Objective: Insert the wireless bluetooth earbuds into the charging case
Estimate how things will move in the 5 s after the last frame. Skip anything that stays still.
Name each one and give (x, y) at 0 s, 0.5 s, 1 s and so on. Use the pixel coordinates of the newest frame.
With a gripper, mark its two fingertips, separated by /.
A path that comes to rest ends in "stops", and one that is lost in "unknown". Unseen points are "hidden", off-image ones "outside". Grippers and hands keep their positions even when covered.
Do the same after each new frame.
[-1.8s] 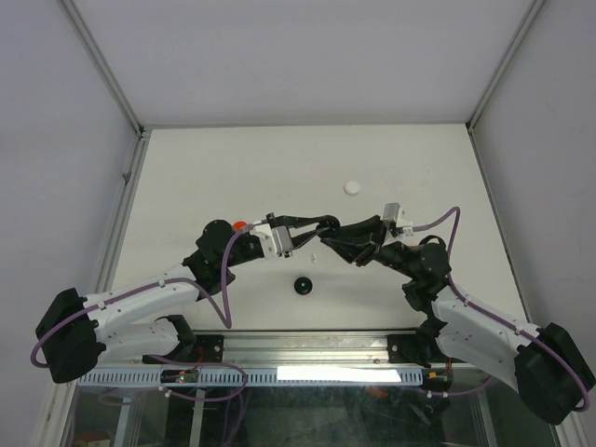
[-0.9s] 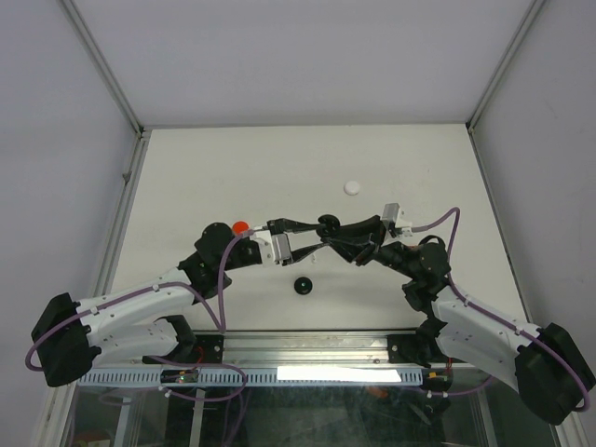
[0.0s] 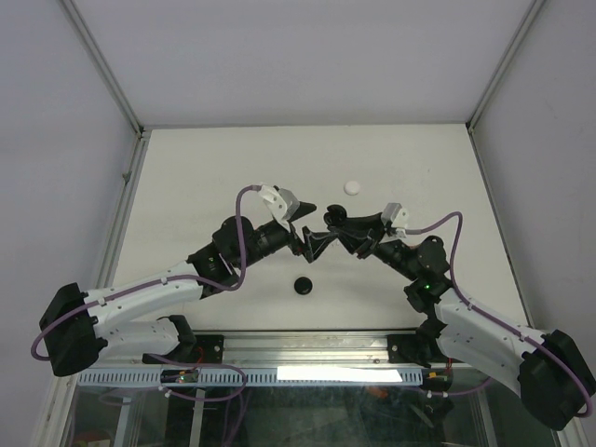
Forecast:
black round charging case: (334, 216) (335, 215) (336, 216) (330, 224) (324, 227) (321, 231) (319, 243) (330, 251) (332, 268) (326, 275) (322, 279)
robot's left gripper: (316, 207)/(338, 233) (312, 202)/(336, 222) (304, 204)/(328, 222) (298, 199)/(317, 220) (319, 223)/(325, 239) (325, 228)/(324, 244) (317, 218)/(320, 237) (258, 188)/(288, 201) (226, 197)/(260, 204) (220, 197)/(254, 202) (220, 198)/(253, 204)
robot's right gripper: (329, 223)/(333, 218) (330, 222)/(334, 217) (330, 223)/(334, 218) (325, 232)/(327, 227) (318, 237)/(320, 231) (315, 240)/(316, 234) (316, 248)/(317, 242) (328, 258)/(331, 255) (329, 279)/(333, 278) (316, 286)/(321, 286) (321, 278)/(338, 275)

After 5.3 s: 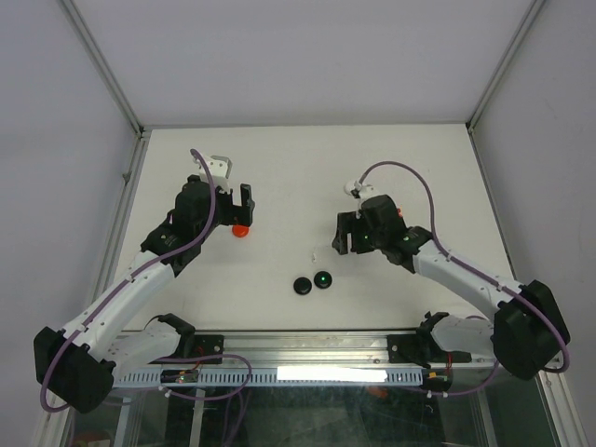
white round charging case: (352, 187) (352, 187) hidden hidden (347, 187) (347, 188) (340, 195) (330, 202) (323, 203) (319, 206) (311, 210)
robot's left gripper: (219, 197)/(253, 203) (218, 198)/(252, 204) (217, 199)/(251, 204) (222, 200)/(255, 207) (224, 201)/(256, 208) (226, 202)/(258, 209) (243, 209)/(271, 215) (275, 217)/(300, 219) (305, 215)/(324, 216) (316, 207)/(326, 208) (313, 214)/(317, 215)
robot's right gripper: (334, 243)/(355, 240) (348, 202)/(369, 199) (343, 186)/(361, 183) (340, 186)/(356, 184) (338, 186)/(354, 182) (340, 188)/(353, 184) (332, 203)/(345, 201) (324, 193)/(337, 196) (317, 194)/(329, 198) (312, 197)/(322, 202) (311, 202)/(325, 207)

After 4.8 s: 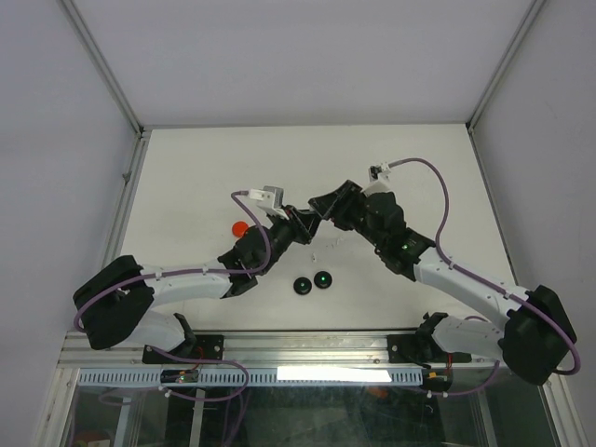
white round charging case: (316, 208) (301, 213) (304, 224) (305, 232) (305, 233) (304, 237) (304, 238) (301, 240) (300, 242) (299, 245) (294, 248)
robot's left gripper: (317, 210)/(321, 211) (302, 218)/(305, 219) (305, 228)/(306, 231) (308, 234)/(309, 238) (308, 235)/(308, 239) (307, 236)/(309, 246) (307, 240)/(308, 245) (305, 242)/(306, 248) (303, 243)/(304, 249) (303, 248)/(304, 255) (293, 257)/(295, 262)
robot's right gripper: (311, 200)/(322, 206) (319, 200)/(335, 197) (314, 226)/(320, 214) (311, 235)/(312, 227) (311, 236)/(310, 232) (310, 242)/(310, 237) (309, 243)/(309, 238) (305, 246)/(306, 236) (304, 242)/(306, 232) (304, 236)/(308, 225) (307, 231)/(314, 218)

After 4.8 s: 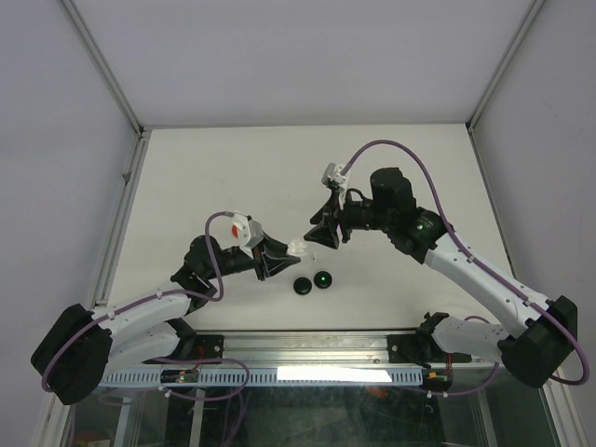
white round charging case: (297, 248) (287, 249) (284, 248) (283, 247) (284, 248) (285, 250) (286, 251) (286, 246) (289, 233) (290, 229) (290, 227)
robot's left gripper: (298, 252)/(300, 258) (287, 255)/(290, 260) (285, 251)/(288, 256) (284, 250)/(288, 255) (285, 251)/(288, 256) (286, 253)/(289, 258) (286, 254)/(289, 259) (287, 250)/(290, 255) (290, 236)/(293, 242) (293, 230)/(296, 237) (295, 228)/(298, 235)
robot's right gripper: (305, 235)/(310, 221) (318, 241)/(328, 233) (332, 246)/(342, 243) (333, 241)/(343, 240) (332, 240)/(340, 238) (330, 236)/(338, 234) (331, 234)/(336, 233) (331, 234)/(335, 233) (319, 207)/(322, 206) (303, 212)/(305, 210) (291, 223)/(292, 221)

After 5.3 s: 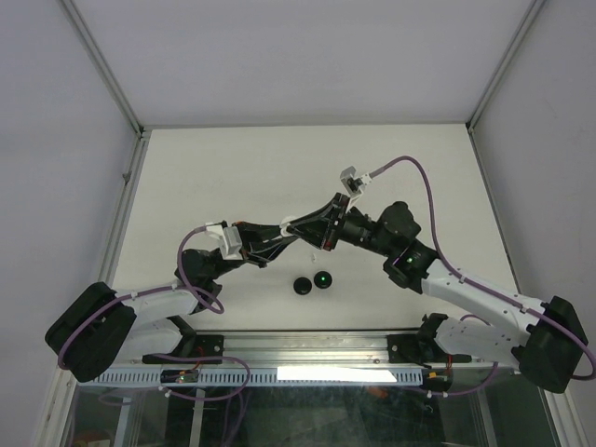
robot's right gripper: (287, 225)/(289, 223) (286, 225)/(288, 223) (289, 224)/(290, 222) (289, 224)/(291, 222) (288, 228)/(296, 220) (286, 235)/(293, 224) (288, 237)/(294, 228) (283, 254)/(287, 245) (294, 239)/(299, 229) stops

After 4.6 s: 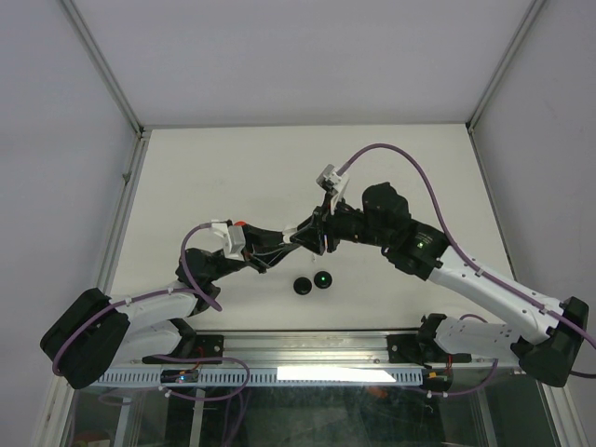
white round charging case: (292, 234) (291, 233) (290, 232) (289, 227) (291, 227) (291, 229) (292, 230) (278, 227) (265, 229) stops
white earbud: hidden hidden hidden (292, 228) (293, 231) (293, 232) hidden (277, 228) (268, 231) stops
robot's left gripper: (296, 235)/(299, 242) (296, 235)/(298, 242) (295, 232)/(297, 239) (292, 227)/(295, 233) (294, 231)/(297, 237) (295, 231)/(297, 237) (295, 232)/(298, 238) (284, 226)/(287, 231) (265, 232)/(269, 236) stops
robot's right gripper: (290, 237)/(297, 228) (289, 239)/(295, 231) (290, 240)/(295, 232) (289, 250)/(293, 241) (293, 238)/(300, 228) (288, 244)/(294, 235) (281, 244)/(287, 235) (286, 241)/(293, 232) (309, 259)/(318, 252) (313, 264)/(322, 259) (320, 256)/(328, 252)

